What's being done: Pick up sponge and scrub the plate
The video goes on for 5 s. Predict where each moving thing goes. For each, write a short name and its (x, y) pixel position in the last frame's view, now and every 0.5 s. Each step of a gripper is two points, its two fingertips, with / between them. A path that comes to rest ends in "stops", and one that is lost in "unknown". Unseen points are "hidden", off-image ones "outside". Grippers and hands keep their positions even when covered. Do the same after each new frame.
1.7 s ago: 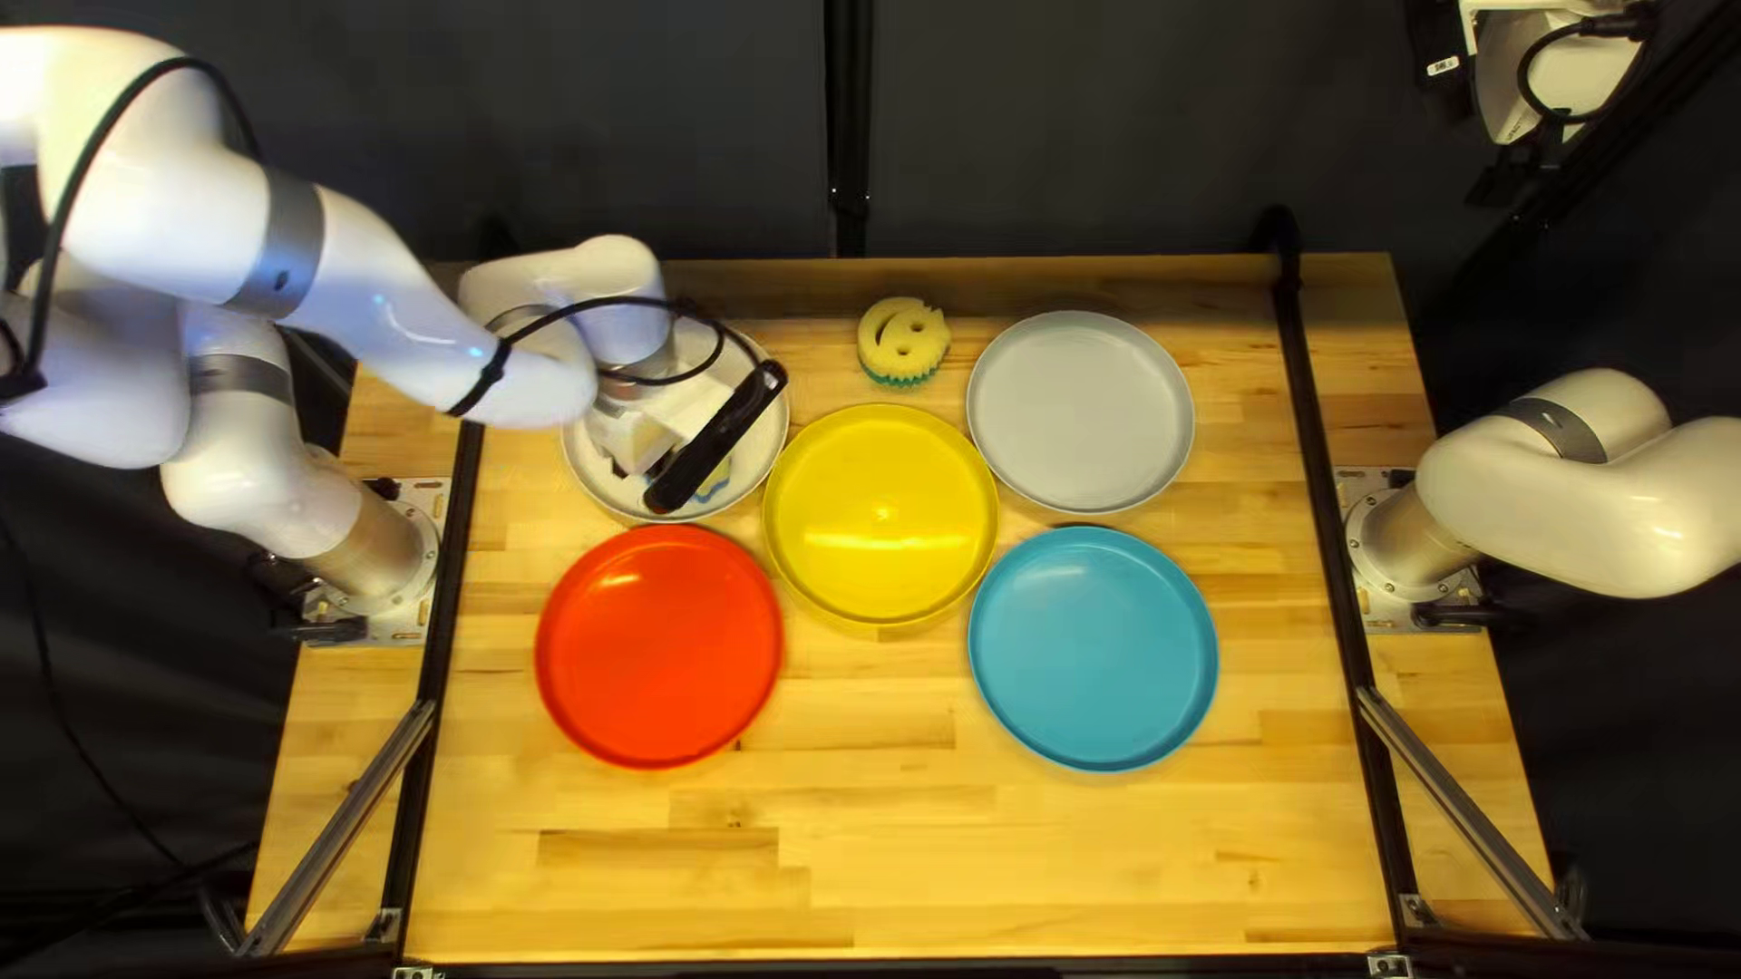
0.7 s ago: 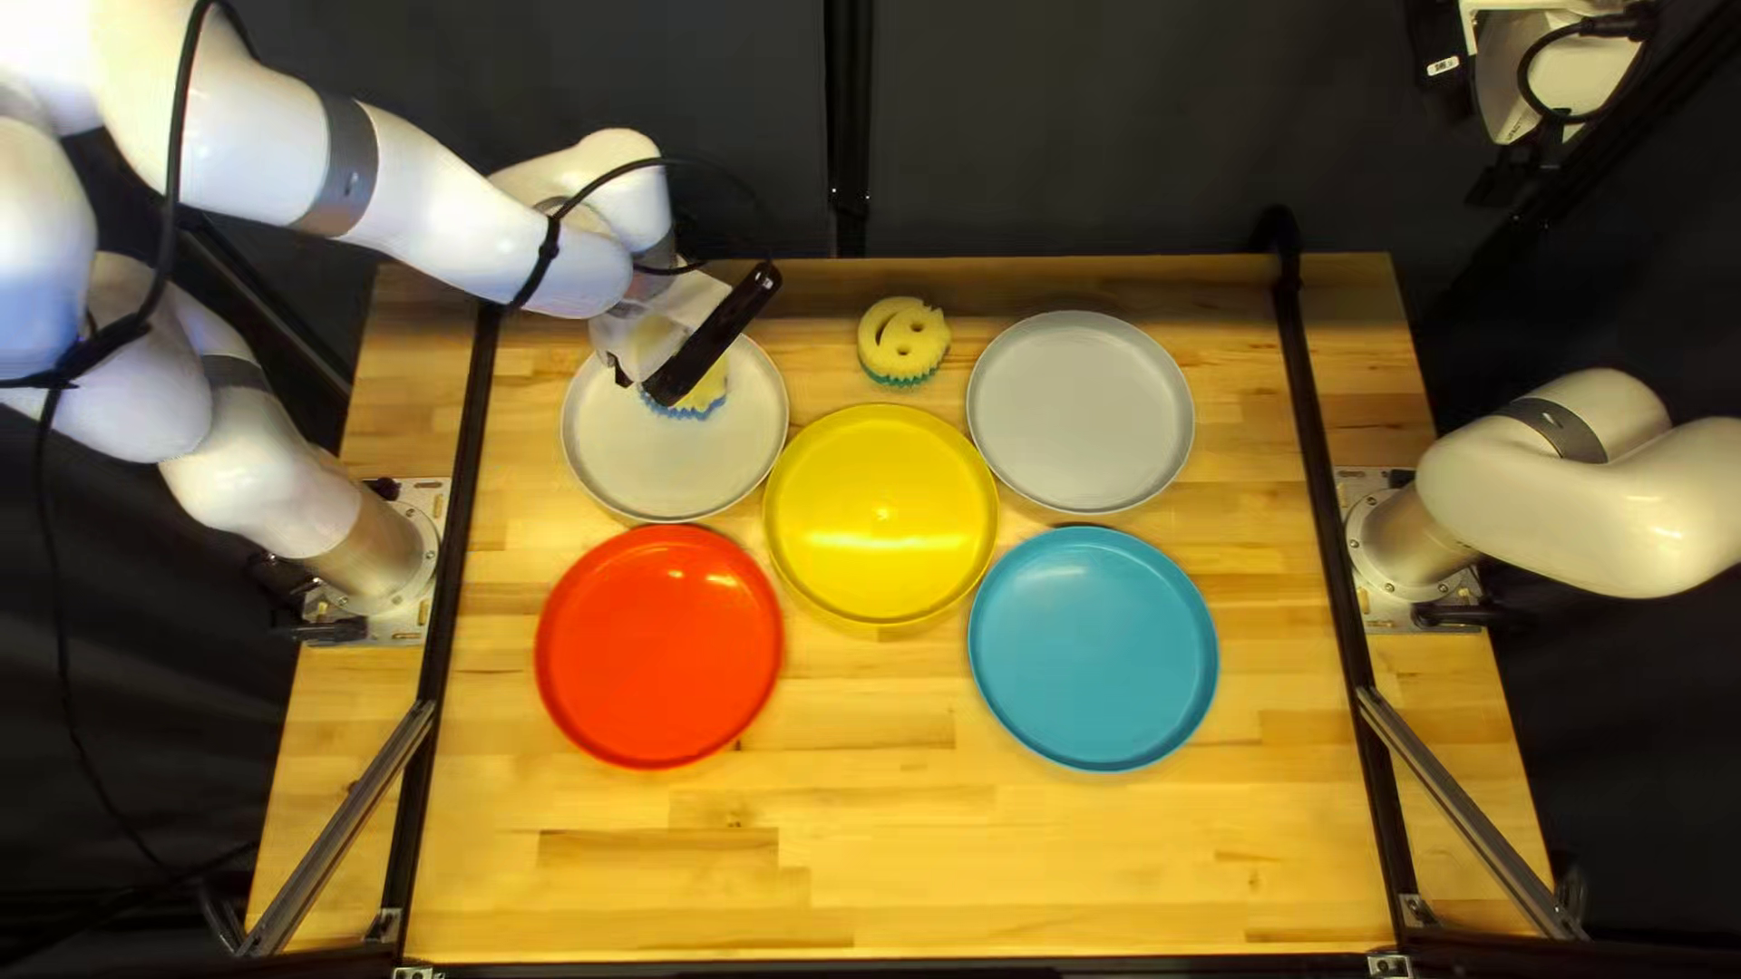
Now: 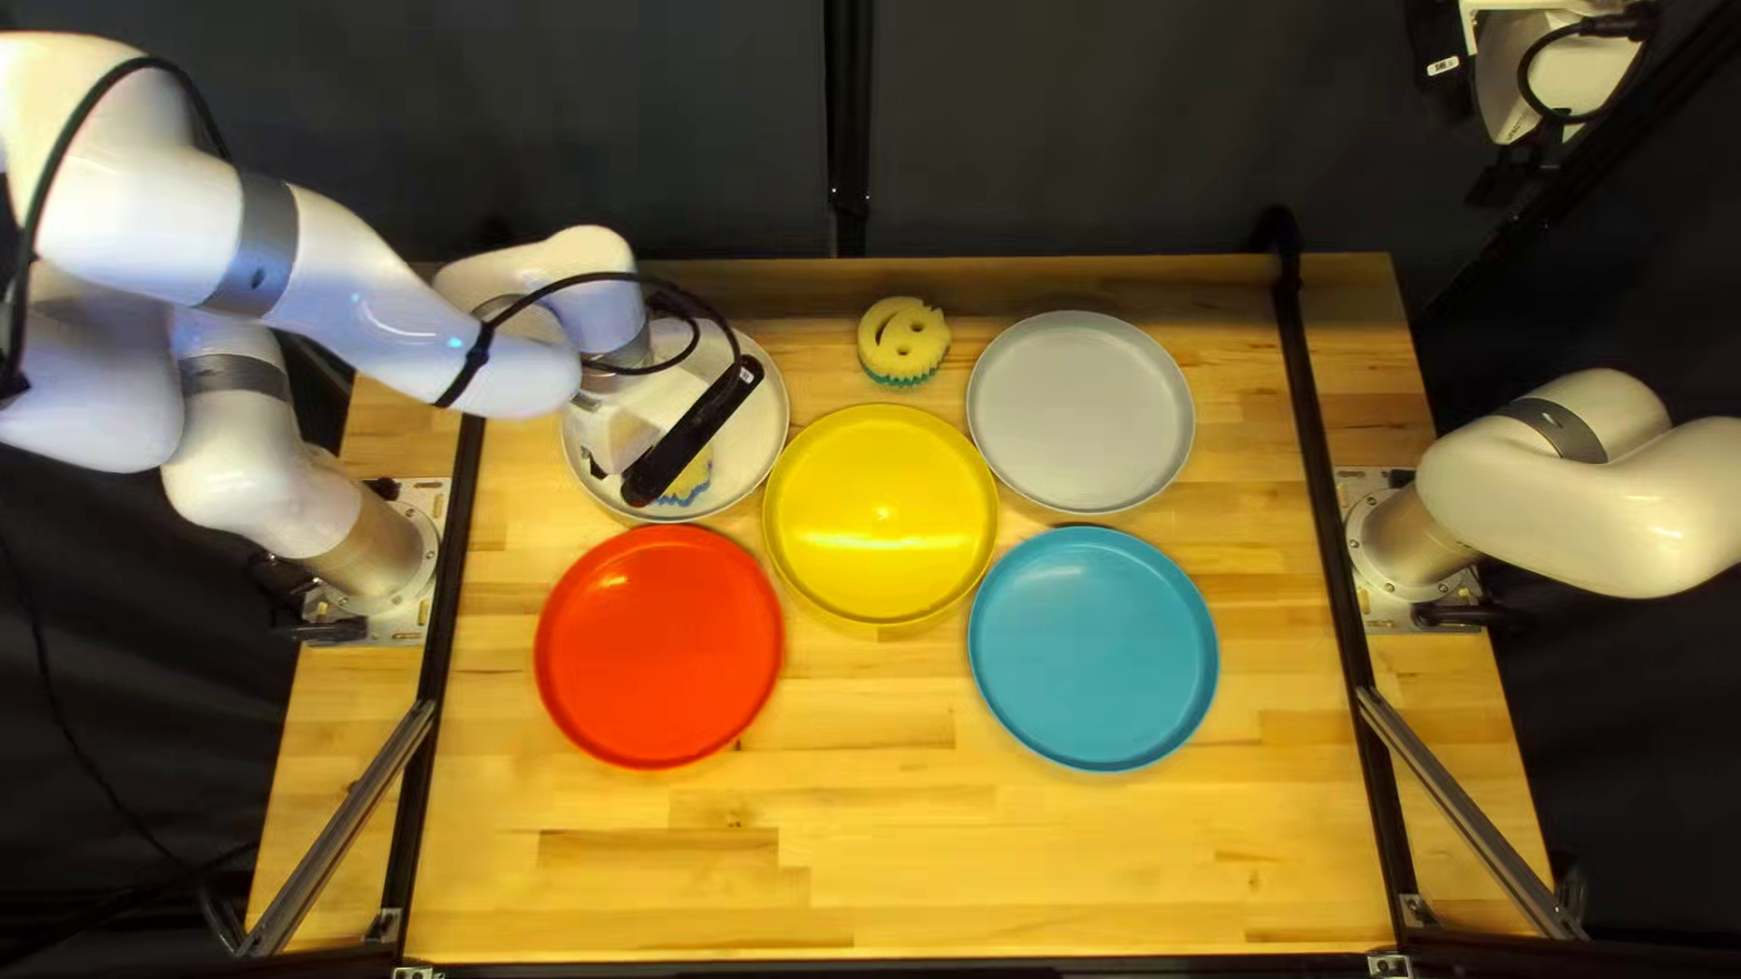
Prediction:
yellow smiley sponge: (669, 462) (640, 420) (639, 411) (668, 432) (683, 425) (699, 418) (731, 447) (779, 506) (801, 521) (827, 524) (848, 484)
robot's left gripper: (638, 472)/(638, 472) (602, 430)/(602, 430) (605, 417)/(605, 417) (643, 465)/(643, 465) (639, 390)/(639, 390) (669, 409)/(669, 409) (723, 455)/(723, 455) (763, 505)/(763, 505) (791, 537)/(791, 537) (794, 524)/(794, 524) (817, 481)/(817, 481)

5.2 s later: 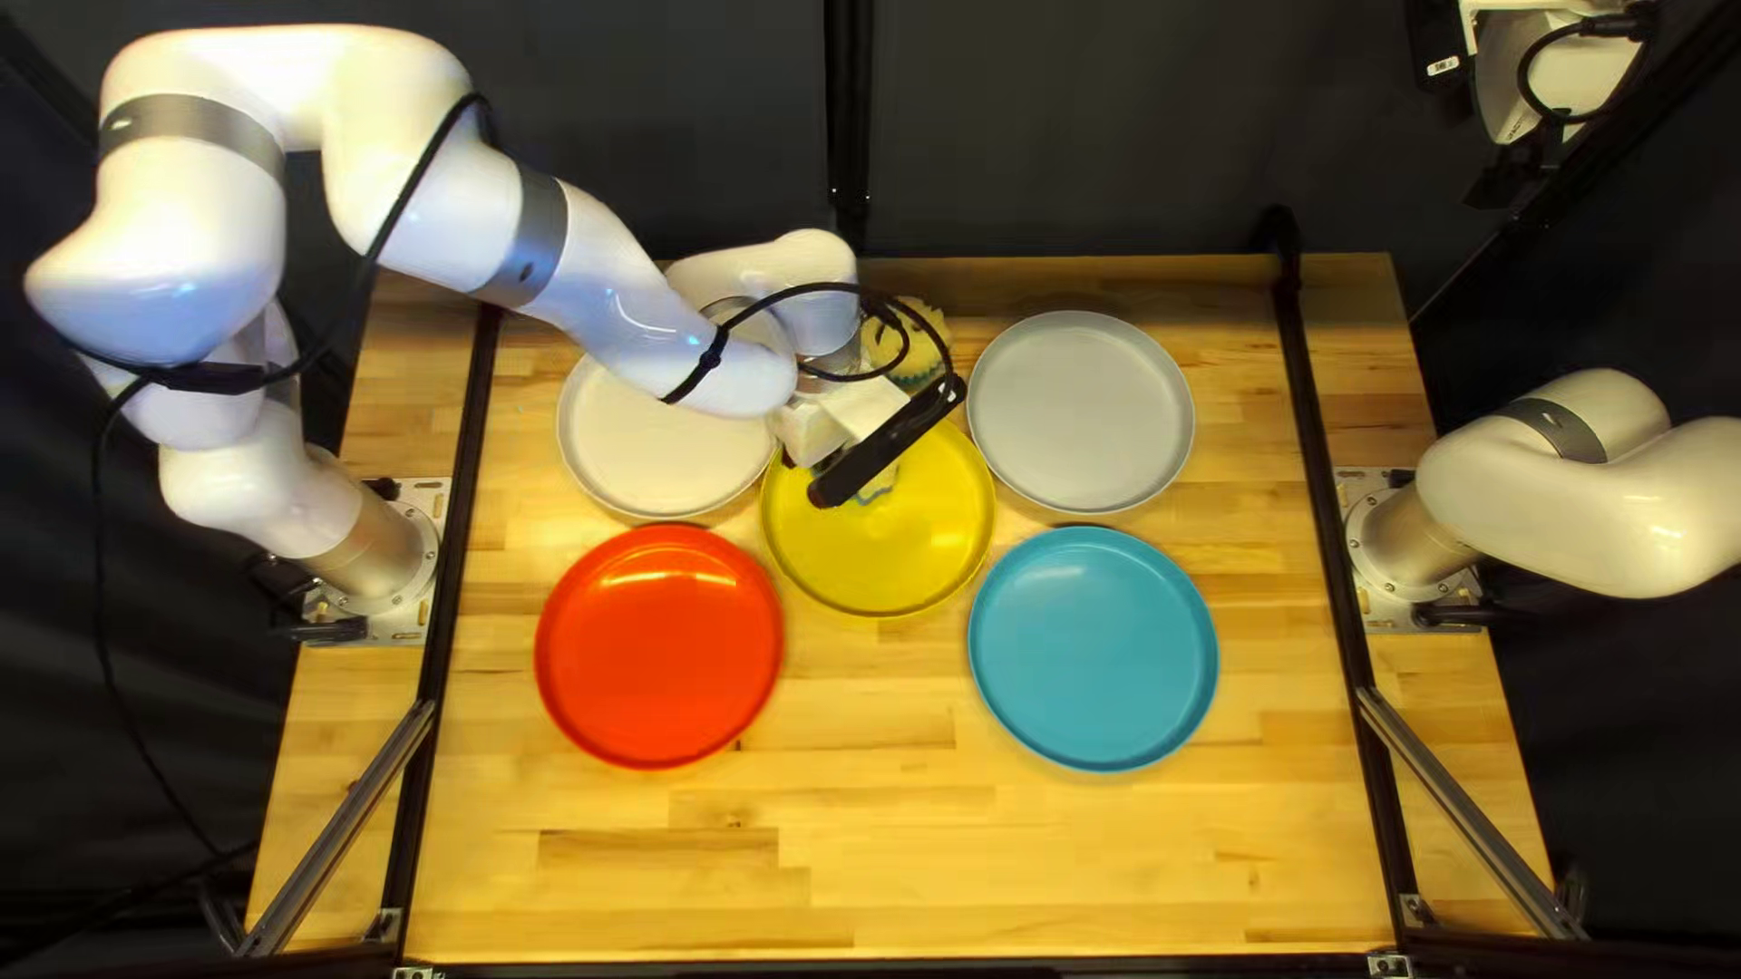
yellow smiley sponge: (857, 460) (852, 521) (862, 526) (895, 488) (916, 503) (913, 541) (917, 496) (900, 497) (872, 542) (861, 519) (859, 480)
robot's left gripper: (824, 465)/(824, 465) (823, 529)/(823, 529) (824, 539)/(824, 539) (864, 486)/(864, 486) (886, 506)/(886, 506) (882, 554)/(882, 554) (897, 495)/(897, 495) (863, 483)/(863, 483) (841, 554)/(841, 554) (832, 533)/(832, 533) (827, 479)/(827, 479)

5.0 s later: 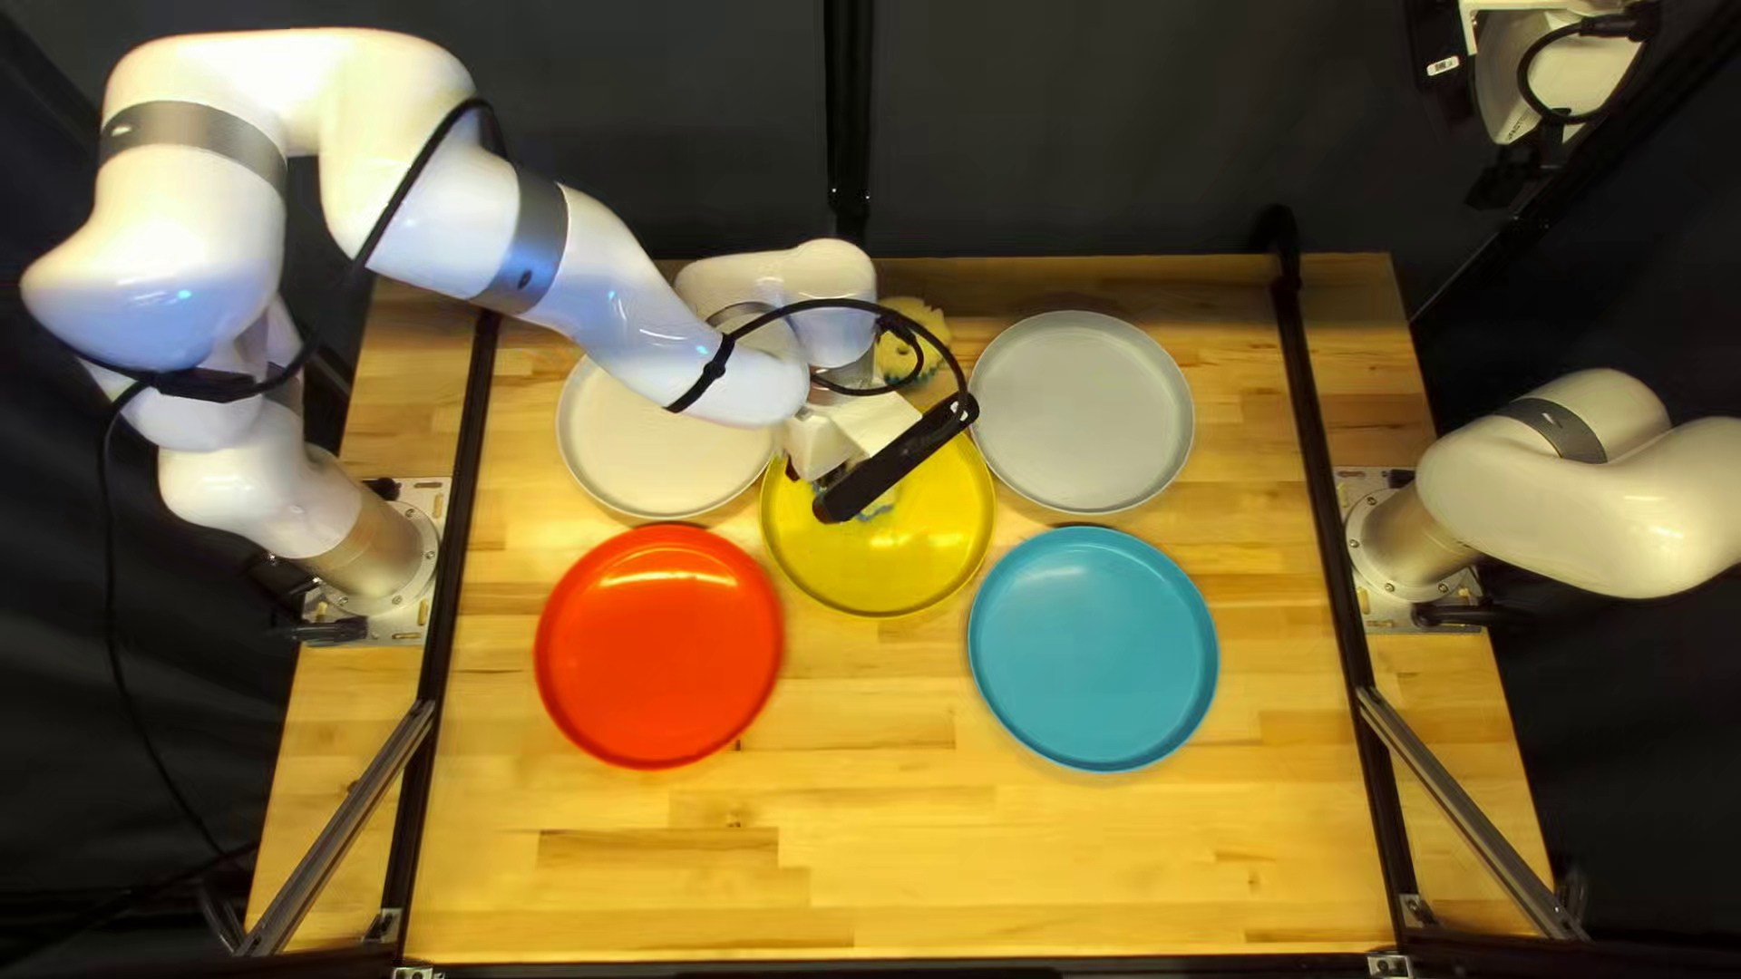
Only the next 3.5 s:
yellow smiley sponge: (860, 476) (846, 533) (835, 593) (866, 689) (889, 713) stops
robot's left gripper: (827, 478)/(827, 478) (821, 537)/(821, 537) (806, 600)/(806, 600) (864, 699)/(864, 699) (893, 691)/(817, 750) (888, 587)/(811, 647) (787, 368)/(714, 432) (646, 190)/(579, 265)

